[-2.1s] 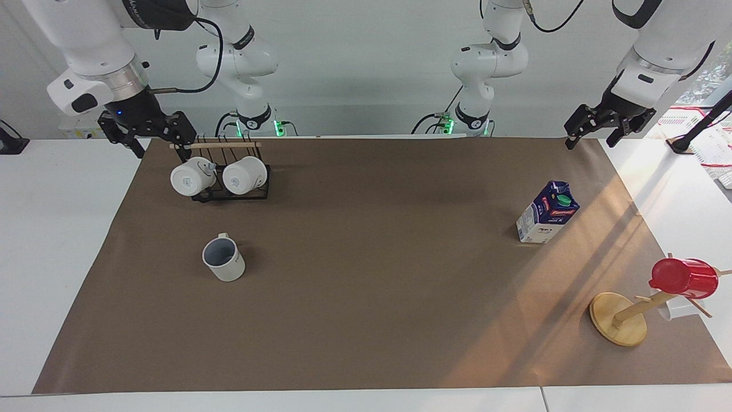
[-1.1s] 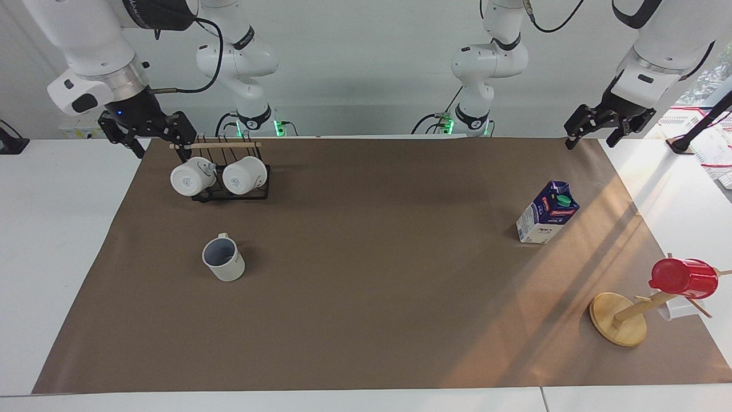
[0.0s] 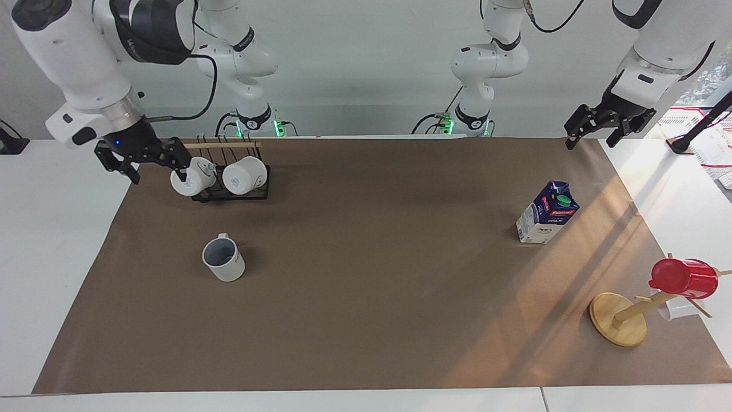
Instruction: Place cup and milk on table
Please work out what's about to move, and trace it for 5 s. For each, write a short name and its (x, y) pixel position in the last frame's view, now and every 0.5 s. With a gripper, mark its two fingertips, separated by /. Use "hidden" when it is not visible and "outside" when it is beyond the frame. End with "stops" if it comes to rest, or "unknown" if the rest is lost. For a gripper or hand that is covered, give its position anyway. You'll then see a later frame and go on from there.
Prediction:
white mug with dark interior: (224, 257) (224, 257) (224, 257) (224, 257) (225, 258) (260, 254) (318, 246) (352, 239) stops
robot's left gripper: (571, 147)/(609, 144) (571, 147)/(609, 144) (571, 148)/(610, 146) (570, 149)/(609, 146) (570, 148)/(608, 145) (570, 147)/(608, 145) (568, 154)/(606, 151) (556, 183)/(592, 181) (548, 199)/(581, 198) (542, 202)/(574, 200) (550, 203)/(564, 202)
robot's right gripper: (139, 183)/(183, 182) (165, 256)/(205, 248) (187, 271)/(222, 261) (190, 271)/(223, 260) (206, 269)/(214, 266) (222, 267)/(224, 266) (301, 255)/(303, 255) (343, 245)/(344, 245) (341, 248)/(342, 247) (336, 253)/(348, 247) (293, 242)/(329, 230)

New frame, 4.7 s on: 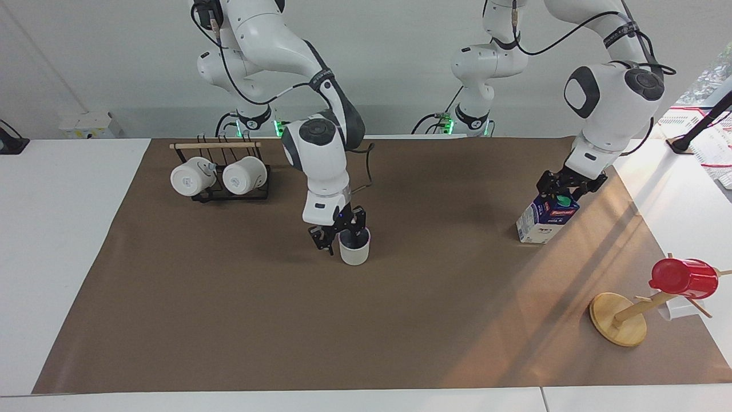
blue and white milk carton: (547, 214) (545, 211) (499, 207) (438, 208) (407, 216) (393, 223) (392, 228) (393, 230) stops
robot's left gripper: (544, 202)/(573, 200) (553, 201)/(566, 200) (508, 192)/(522, 190) (433, 190)/(447, 187) (397, 207)/(411, 203) (387, 212)/(400, 208) (385, 216)/(399, 213) (387, 218)/(401, 215) (385, 220)/(402, 215) (380, 208)/(414, 199) (447, 188)/(482, 179)
robot's right gripper: (331, 253)/(353, 243) (249, 234)/(289, 226) (180, 211)/(219, 215) (132, 172)/(173, 178) (139, 145)/(183, 149) (144, 153)/(187, 155) (150, 156)/(194, 157) (157, 157)/(201, 156) (149, 153)/(193, 154) stops

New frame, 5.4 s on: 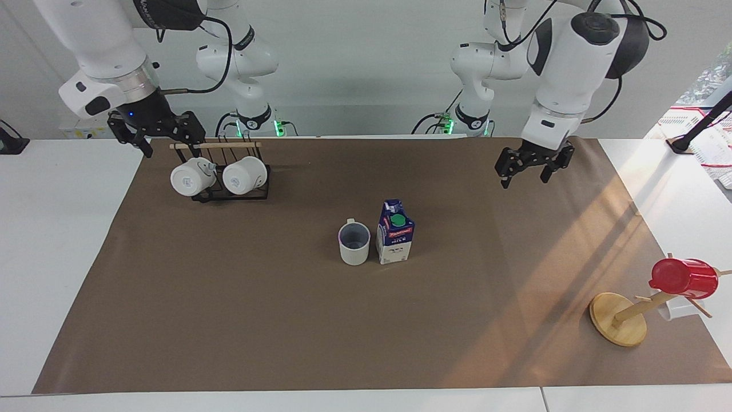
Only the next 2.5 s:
robot's left gripper: (508, 186)/(544, 181) (567, 161)/(605, 158) (577, 151)/(616, 148) stops

